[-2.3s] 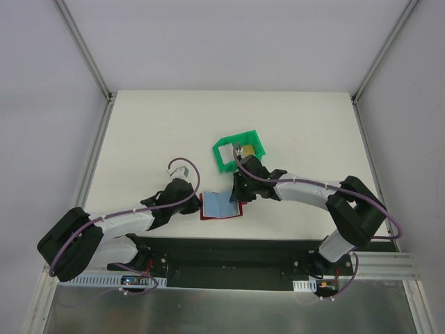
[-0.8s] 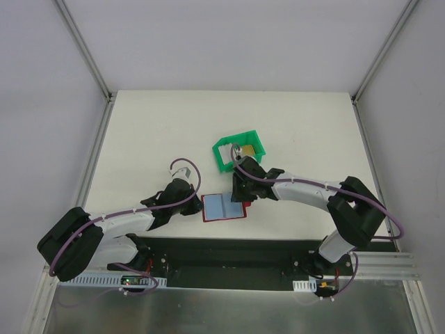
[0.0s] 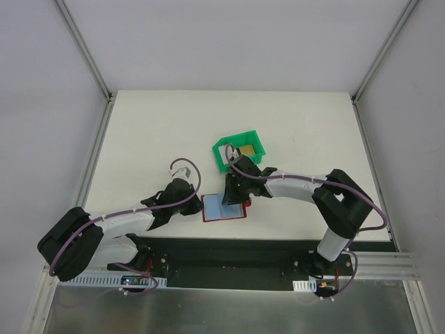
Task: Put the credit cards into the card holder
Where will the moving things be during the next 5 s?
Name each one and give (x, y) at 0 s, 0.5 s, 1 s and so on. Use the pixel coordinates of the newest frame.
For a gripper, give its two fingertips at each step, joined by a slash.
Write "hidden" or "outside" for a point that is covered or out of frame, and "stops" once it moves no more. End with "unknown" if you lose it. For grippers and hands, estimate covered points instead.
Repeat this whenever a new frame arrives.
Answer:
robot's right gripper: (223, 203)/(227, 203) (203, 202)/(207, 202) (235, 196)/(239, 196) (236, 202)/(240, 202) (226, 204)/(229, 204) (211, 202)/(215, 202) (212, 194)/(218, 193) (235, 202)/(241, 202) (233, 203)/(239, 204) (216, 202)/(221, 203) (205, 201)/(210, 201)

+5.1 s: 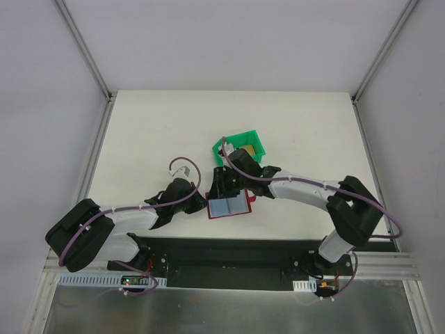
green plastic bin: (238, 151) (238, 151) (238, 151) (238, 151) (238, 151) (238, 151) (238, 153) (237, 153) (234, 153) (230, 155) (229, 155)
gold card with black stripe: hidden (235, 152) hidden hidden hidden (235, 152) (235, 153) (234, 153) (232, 153) (232, 151) (237, 143)
robot's right gripper: (208, 197)/(214, 197) (232, 199)/(239, 199) (218, 203)/(224, 204) (203, 196)/(208, 195) (227, 169)/(238, 170) (225, 150)/(241, 150) (221, 154)/(236, 154) (223, 153)/(234, 154) (228, 154)/(231, 154) (232, 152)/(232, 152) (239, 141)/(239, 141)

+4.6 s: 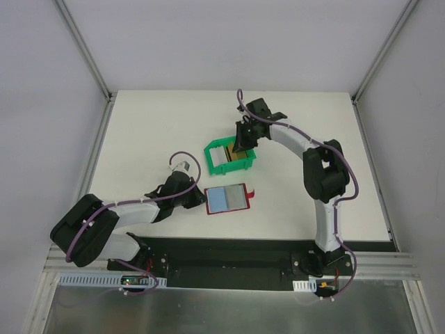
gold card with black stripe: (232, 150) (238, 141) (233, 180) (231, 198) (234, 200) (234, 201) (228, 203) (222, 204) (222, 204) (222, 204) (218, 204)
robot's right gripper: (233, 151)/(233, 151) (240, 138)/(240, 138) (240, 179)/(240, 179) (234, 195)/(234, 195) (237, 198)/(237, 198) (237, 200)/(237, 200) (234, 201)/(234, 201) (225, 203)/(225, 203) (228, 200)/(232, 201) (222, 201)/(225, 201) (224, 179)/(235, 179)

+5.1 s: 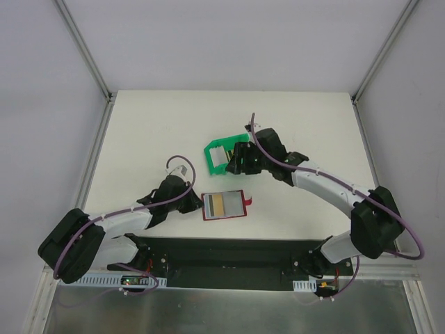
robot's left gripper: (203, 203)/(203, 203) (199, 204)/(199, 204) (201, 197)/(201, 197) (200, 199)/(200, 199) (201, 199)/(201, 199) (204, 198)/(204, 198) (217, 196)/(217, 196) (210, 201)/(210, 201) (202, 209)/(202, 209) stops
robot's right gripper: (226, 169)/(238, 168) (216, 154)/(231, 154) (225, 176)/(231, 175) (229, 191)/(234, 191) (240, 176)/(245, 176) (225, 202)/(229, 202) (227, 206)/(231, 206) (237, 201)/(241, 201) (233, 203)/(238, 203) stops

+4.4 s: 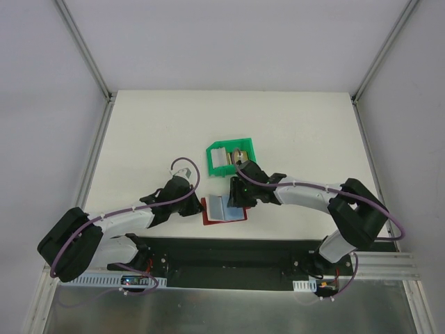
robot's right gripper: (228, 205)/(236, 205) (231, 205)/(239, 205) (222, 206)/(229, 206) (206, 202)/(213, 201) (221, 181)/(230, 181) (234, 202)/(244, 202) (228, 203)/(238, 204) (206, 201)/(214, 202) (211, 174)/(221, 173) (218, 151)/(233, 151) (237, 148)/(250, 149)

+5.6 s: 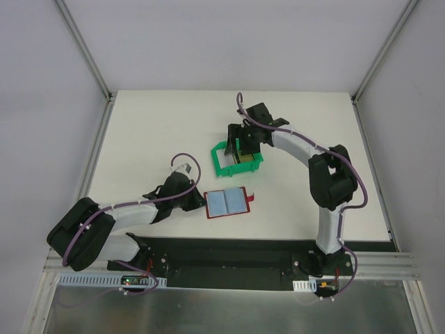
green plastic bin: (236, 157) (235, 158) (233, 158) (229, 158) stops
gold card with black stripe: (234, 157) (233, 157) (230, 157) (227, 157) (228, 155) (234, 164) (232, 177) (229, 189) (227, 200) stops
robot's right gripper: (226, 153)/(241, 153) (220, 158)/(235, 159) (219, 156)/(229, 158) (223, 156)/(226, 157) (231, 151)/(231, 151) (238, 164)/(238, 164) (232, 196)/(232, 196) (234, 201)/(234, 201) (230, 202)/(230, 202) (234, 201)/(234, 201) (234, 203)/(234, 203)

